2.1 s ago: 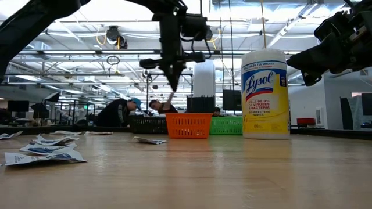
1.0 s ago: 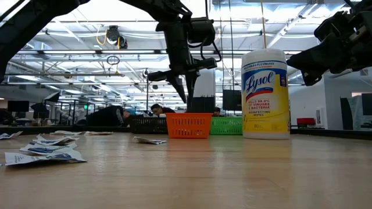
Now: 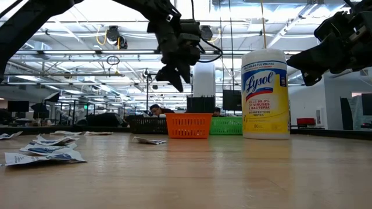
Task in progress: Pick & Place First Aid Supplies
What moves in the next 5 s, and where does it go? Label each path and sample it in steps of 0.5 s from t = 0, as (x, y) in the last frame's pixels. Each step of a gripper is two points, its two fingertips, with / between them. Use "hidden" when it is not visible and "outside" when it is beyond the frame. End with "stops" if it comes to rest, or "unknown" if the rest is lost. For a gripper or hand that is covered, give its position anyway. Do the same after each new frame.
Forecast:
wrapped adhesive bandage: (98, 134) (98, 134) (98, 134) (98, 134) (98, 134) (98, 134) (97, 132) (104, 121) (118, 103) (131, 85) (162, 85)
robot's left gripper: (182, 92)/(189, 84) (144, 97)/(147, 94) (113, 108)/(113, 107) (94, 116)/(91, 116) (92, 127)/(90, 129) (94, 136)/(92, 138) (91, 138)/(90, 138) (88, 119)/(88, 119) (88, 89)/(88, 89) (121, 89)/(121, 89) (158, 88)/(158, 88)

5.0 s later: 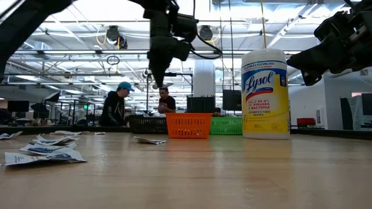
wrapped adhesive bandage: (164, 85) (183, 107) hidden hidden hidden hidden hidden hidden hidden hidden hidden
robot's left gripper: (160, 88)/(160, 88) (178, 109)/(178, 109) (183, 112)/(185, 111) (173, 107)/(185, 105) (169, 105)/(182, 103) (152, 100)/(165, 98) (112, 100)/(129, 99) (91, 109)/(110, 110) (89, 128)/(109, 131) (94, 133)/(107, 135) (96, 141)/(98, 141)

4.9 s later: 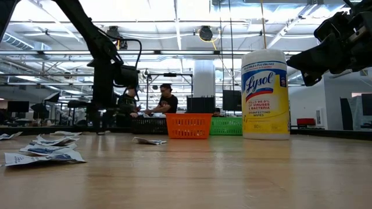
wrapped adhesive bandage: (103, 133) (99, 122) (102, 110) (130, 101) (163, 98) (175, 106) (187, 113) hidden hidden hidden hidden
robot's left gripper: (94, 141)/(99, 142) (97, 126)/(98, 126) (99, 113)/(99, 113) (128, 106)/(129, 106) (166, 98)/(166, 98) (179, 95)/(179, 95) (186, 117)/(186, 117) (181, 118)/(194, 115) (176, 100)/(192, 94) (145, 99)/(160, 96) (103, 106)/(117, 105)

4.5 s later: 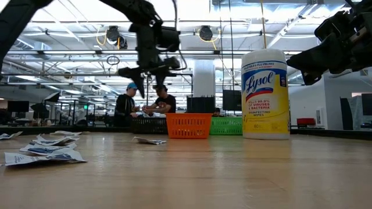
wrapped adhesive bandage: (81, 133) (81, 133) (81, 133) (80, 133) (80, 133) (81, 131) (91, 115) (106, 97) (131, 95) (167, 97) (182, 105)
robot's left gripper: (145, 99)/(160, 96) (103, 106)/(117, 105) (68, 115)/(84, 116) (74, 123)/(90, 126) (75, 134)/(90, 136) (84, 136)/(84, 136) (91, 118)/(92, 118) (106, 95)/(106, 95) (132, 98)/(132, 98) (175, 95)/(175, 95) (184, 111)/(184, 111)

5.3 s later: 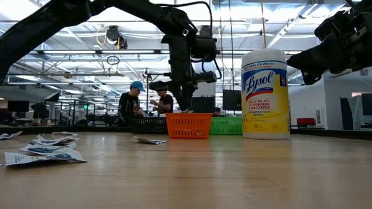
wrapped adhesive bandage: (65, 134) (65, 134) (65, 134) (65, 134) (65, 134) (65, 134) (64, 134) (63, 134) (67, 133) (79, 116) (90, 94)
robot's left gripper: (185, 114)/(186, 114) (176, 113)/(193, 110) (166, 101)/(182, 99) (138, 107)/(154, 106) (82, 111)/(100, 112) (55, 117)/(75, 119) (55, 132)/(75, 135) (62, 135)/(76, 137) (72, 140)/(72, 140) (85, 118)/(85, 118) (93, 94)/(93, 94)

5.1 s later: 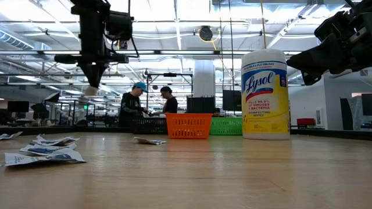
wrapped adhesive bandage: (92, 90) (137, 94) (182, 91) (187, 111) hidden hidden hidden hidden hidden hidden hidden
white and blue packet: (149, 140) (149, 140) (149, 140) (149, 140) (149, 140) (149, 140) (149, 140) (149, 140) (148, 133) (144, 115) (141, 97)
robot's left gripper: (96, 93)/(96, 93) (140, 96)/(140, 96) (185, 91)/(185, 91) (192, 109)/(192, 109) (193, 115)/(202, 113) (192, 108)/(204, 102) (181, 93)/(183, 87) (162, 100)/(155, 94) (143, 127)/(130, 124) (147, 143)/(135, 145) (138, 120)/(137, 120)

